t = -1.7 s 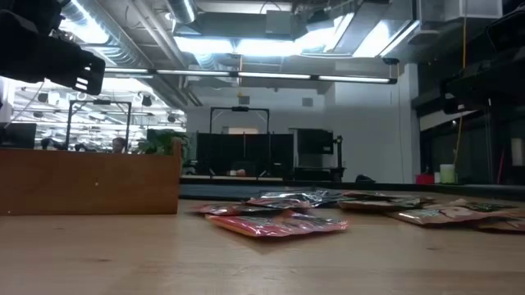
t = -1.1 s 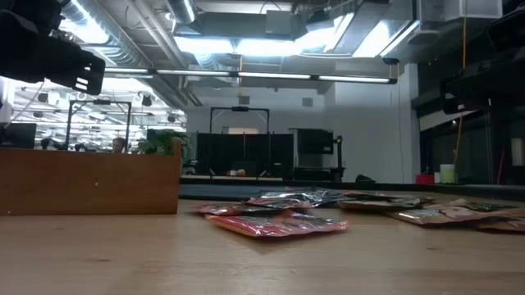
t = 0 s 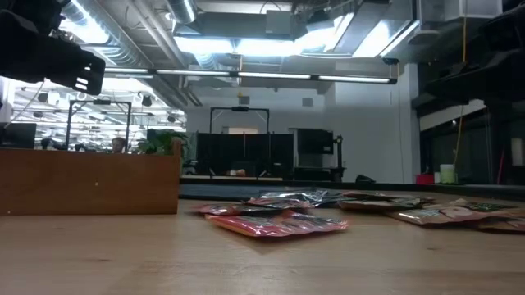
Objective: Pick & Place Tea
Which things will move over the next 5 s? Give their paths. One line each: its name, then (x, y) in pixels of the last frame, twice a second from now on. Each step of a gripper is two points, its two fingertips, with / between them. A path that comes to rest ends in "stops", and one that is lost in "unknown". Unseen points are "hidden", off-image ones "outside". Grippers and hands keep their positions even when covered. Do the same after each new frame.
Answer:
robot's left gripper: (90, 58)/(77, 53) (97, 58)/(85, 52) (108, 35)/(98, 27) (135, 59)/(130, 52) (202, 82)/(200, 79) (255, 129)/(255, 127) (269, 155)/(269, 155) (266, 157)/(266, 157) (270, 188)/(270, 188) (264, 199)/(264, 199) (262, 196)/(262, 196)
robot's right gripper: (443, 80)/(426, 83) (432, 65)/(426, 88) (410, 57)/(407, 77) (373, 77)/(372, 88) (348, 110)/(349, 117) (353, 129)/(359, 139) (340, 127)/(349, 141) (338, 129)/(348, 143) (328, 150)/(338, 164) (323, 148)/(334, 164) (314, 177)/(326, 191)

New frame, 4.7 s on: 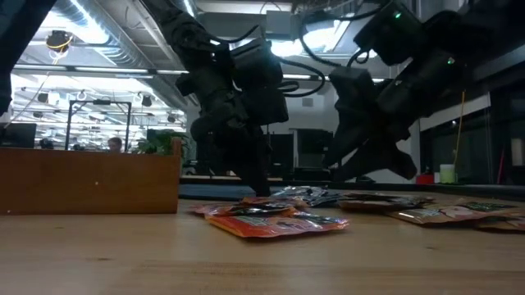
dark purple tea packet: (293, 195) (284, 197) (285, 197) (290, 197) (292, 197) (289, 197) (278, 191) (256, 160) (236, 124) (224, 106) (222, 99)
orange tea packet: (273, 202) (265, 202) (265, 202) (266, 202) (265, 202) (261, 202) (261, 200) (268, 199) stops
robot's left gripper: (264, 199)/(264, 199) (259, 186)/(259, 186) (252, 193)/(252, 193) (260, 201)/(260, 201) (268, 200)/(268, 200) (267, 201)/(267, 201) (264, 155)/(264, 155) (238, 93)/(238, 92) (228, 105)/(227, 97) (229, 105)/(229, 94) (235, 93)/(235, 93)
robot's right gripper: (322, 165)/(334, 179) (313, 180)/(325, 194) (313, 180)/(325, 194) (310, 178)/(323, 192) (302, 186)/(315, 200) (309, 194)/(310, 195) (307, 191)/(307, 192) (275, 149)/(275, 149) (253, 113)/(253, 113) (241, 99)/(241, 99) (243, 100)/(243, 101)

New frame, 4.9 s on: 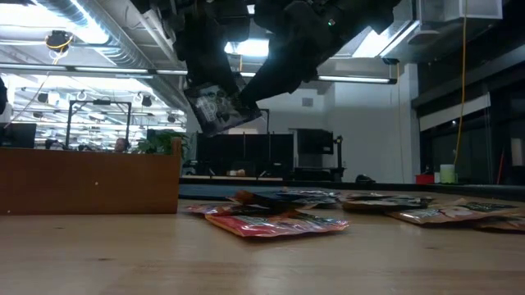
dark purple tea packet: (222, 105) (221, 74) (176, 67) (145, 82) (156, 65) (167, 47) (166, 46) (146, 70) (124, 100) (116, 145) (129, 160)
robot's left gripper: (234, 93)/(234, 93) (234, 62)/(234, 62) (180, 54)/(180, 54) (150, 64)/(150, 64) (161, 29)/(161, 29) (172, 24)/(172, 24) (173, 22)/(173, 21) (146, 17)/outside (128, 8)/outside (132, 15)/outside (132, 17)/outside
robot's right gripper: (240, 97)/(240, 98) (270, 102)/(270, 110) (243, 58)/(244, 73) (222, 36)/(224, 56) (200, 22)/(203, 43) (194, 11)/(195, 24) (195, 18)/(195, 19) (199, 33)/(199, 33) (144, 81)/(144, 81) (136, 122)/(136, 122) (144, 129)/(144, 129)

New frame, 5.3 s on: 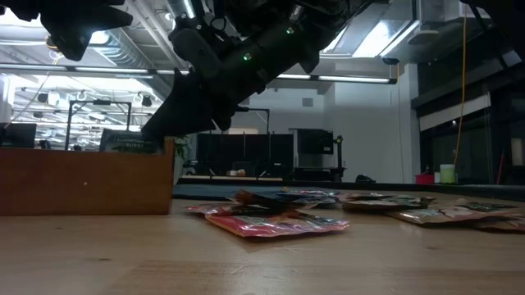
dark purple tea packet: (130, 161) (130, 161) (130, 161) (130, 161) (131, 161) (138, 162) (156, 167) stops
wooden box: (83, 182) (83, 182) (83, 182) (83, 182) (83, 182) (86, 180) (92, 178) stops
robot's left gripper: (132, 18)/outside (137, 21)/(131, 2) (197, 44)/(194, 27) (124, 21)/outside outside (32, 210)/(32, 210) (137, 189)/(137, 189) (191, 142)/(191, 142) (235, 150)/(235, 150) (248, 184)/(248, 184) (229, 196)/(229, 196)
robot's right gripper: (143, 130)/(148, 134) (187, 67)/(188, 80) (270, 90)/(270, 108) (294, 91)/(292, 111) (294, 97)/(294, 112) (290, 103)/(292, 113) (292, 107)/(295, 117) (320, 134)/(321, 145) (350, 148)/(339, 155) (342, 210)/(327, 197) (327, 213)/(312, 197)

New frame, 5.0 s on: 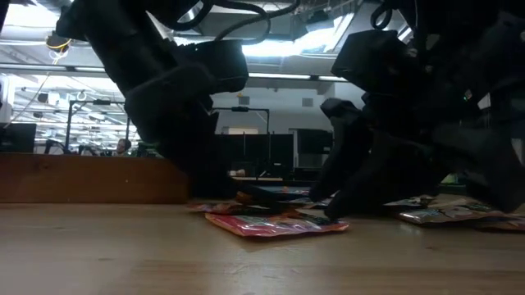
orange tea packet: (271, 200) (275, 202) (279, 205) (276, 195) (273, 184) (269, 167) (265, 138) (257, 116) (241, 106) (234, 92) (210, 29)
red and black tea packet: (238, 210) (241, 210) (245, 211) (237, 212) (229, 213) stops
robot's left gripper: (230, 196)/(230, 196) (233, 195)/(233, 195) (243, 206)/(243, 206) (237, 203)/(237, 203) (230, 204)/(230, 204) (228, 178)/(228, 178) (228, 96)/(226, 92) (240, 83)/(239, 78) (242, 85)/(242, 85) (236, 84)/(237, 83) (198, 1)/(198, 1)
robot's right gripper: (328, 214)/(313, 198) (320, 208)/(305, 191) (313, 216)/(299, 198) (308, 213)/(299, 198) (312, 210)/(311, 208) (297, 139)/(297, 139) (299, 89)/(298, 89) (269, 76)/(269, 77) (263, 73)/(263, 73) (282, 95)/(289, 103) (307, 96)/(314, 90)

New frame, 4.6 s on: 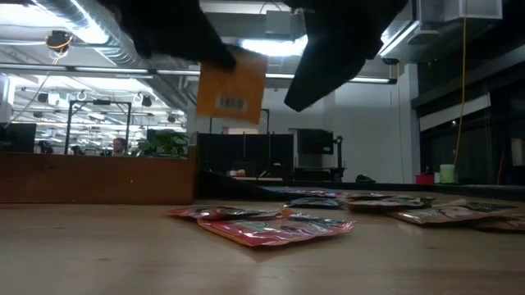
orange tea packet: (233, 84) (202, 10) hidden hidden hidden hidden (264, 32) (274, 38) (275, 36) (267, 27) (264, 28)
robot's left gripper: (233, 61)/(233, 61) outside outside outside outside outside outside (252, 32)/(254, 6) (252, 55)/(255, 32) (254, 42)/(256, 27) (256, 29)/(256, 28)
robot's right gripper: (289, 101)/(296, 106) (314, 95)/(320, 93) outside/(300, 24) outside outside outside (278, 18)/(278, 18) (301, 39)/(301, 38) (294, 21)/(294, 21) (288, 24)/(288, 23) (287, 36)/(287, 29)

